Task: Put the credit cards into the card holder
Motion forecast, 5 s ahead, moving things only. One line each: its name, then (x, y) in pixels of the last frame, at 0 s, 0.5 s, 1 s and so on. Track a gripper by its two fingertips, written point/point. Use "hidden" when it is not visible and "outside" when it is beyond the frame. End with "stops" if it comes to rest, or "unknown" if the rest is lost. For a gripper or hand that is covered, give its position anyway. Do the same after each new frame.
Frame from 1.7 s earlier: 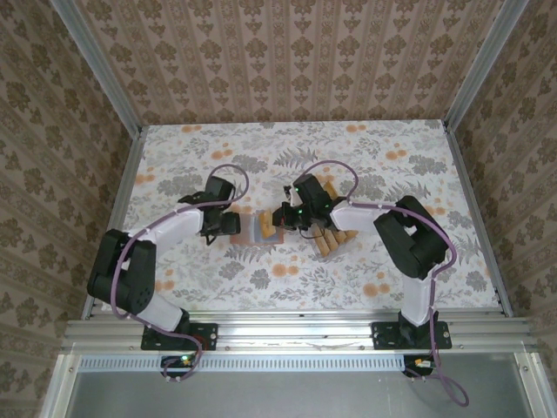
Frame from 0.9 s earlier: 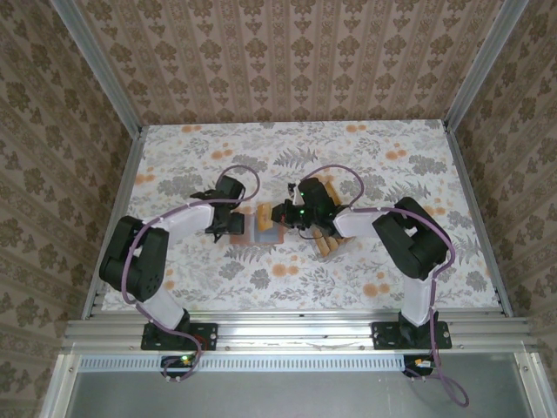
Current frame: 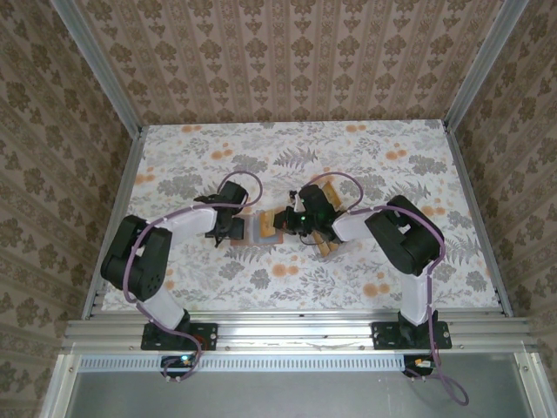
gold credit card: (268, 223) (264, 222) (261, 222) (260, 224) (259, 225) (259, 226) (259, 226) (259, 226) (258, 227) stops
robot's right gripper: (273, 223)/(273, 223) (269, 221)/(269, 221) (266, 224)/(266, 224) (264, 225)/(264, 225) (266, 228)/(266, 228) (264, 227)/(264, 227) (264, 226)/(264, 226) (264, 228)/(264, 228) (264, 229)/(264, 229) (261, 229)/(261, 229) (259, 230)/(259, 230)

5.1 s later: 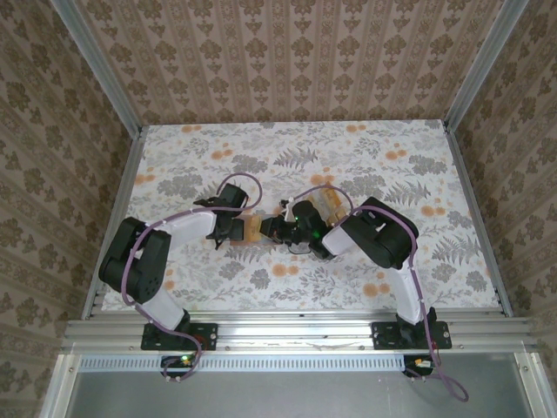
robot's left gripper: (218, 232)/(236, 233) (218, 232)/(235, 233) (217, 233)/(235, 234) (216, 234)/(234, 234) (215, 234)/(233, 233) (206, 230)/(224, 228) (205, 235)/(223, 232) stops
robot's right gripper: (257, 229)/(259, 230) (254, 226)/(262, 231) (253, 226)/(267, 230) (251, 226)/(266, 230) (250, 229)/(265, 232) (261, 226)/(271, 226) (272, 228)/(273, 228) stops

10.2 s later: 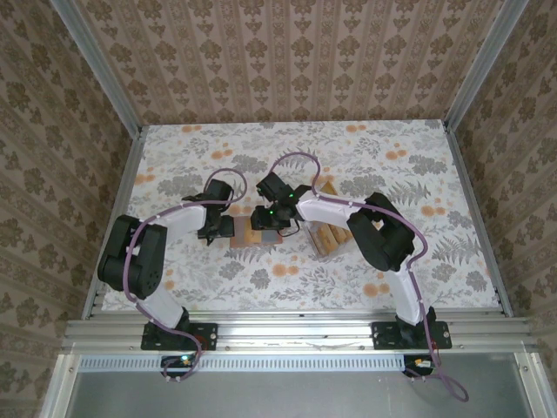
robot's right gripper: (255, 226)/(264, 226) (252, 228)/(260, 228) (247, 229)/(257, 228) (252, 229)/(260, 228) (253, 229)/(261, 229) (254, 229)/(260, 229) (248, 232)/(256, 231) (252, 232)/(269, 230) (260, 231)/(266, 230) (264, 234)/(268, 233) (259, 235)/(263, 234)

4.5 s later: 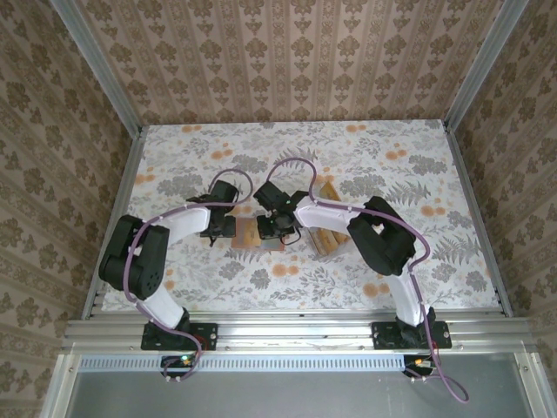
robot's right gripper: (264, 234)/(268, 233) (259, 235)/(263, 234) (259, 236)/(262, 235) (264, 235)/(266, 235) (260, 235)/(262, 234) (252, 234)/(254, 234) (246, 232)/(248, 232) (257, 236)/(258, 236) (252, 232)/(254, 232) stops

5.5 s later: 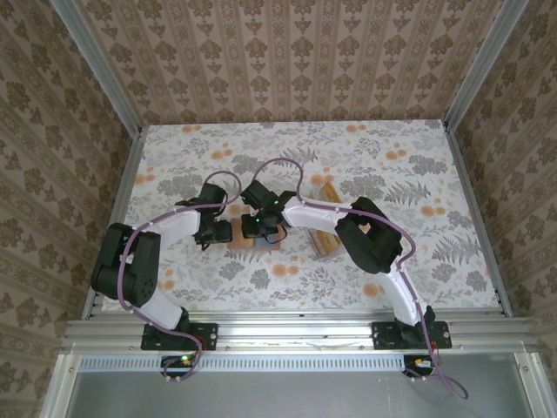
gold credit card: (243, 233) (243, 233) (252, 231) (255, 232) (256, 232) (255, 231) stops
pink card holder with clear sleeves: (254, 234) (254, 234) (263, 231) stops
robot's left gripper: (210, 238)/(226, 237) (208, 237)/(225, 235) (208, 238)/(226, 236) (212, 238)/(230, 237) (217, 226)/(235, 226) (217, 226)/(235, 226) (221, 227)/(238, 228) (219, 226)/(237, 227) (219, 225)/(235, 226) (219, 224)/(236, 225) (213, 216)/(230, 216)
robot's right gripper: (247, 234)/(248, 234) (261, 237)/(268, 237) (274, 232)/(282, 231) (275, 230)/(282, 229) (272, 230)/(274, 230) (269, 233)/(270, 233) (267, 233)/(268, 233) (264, 232)/(265, 232) (263, 232)/(264, 232) (262, 231)/(263, 231) (262, 225)/(263, 225)

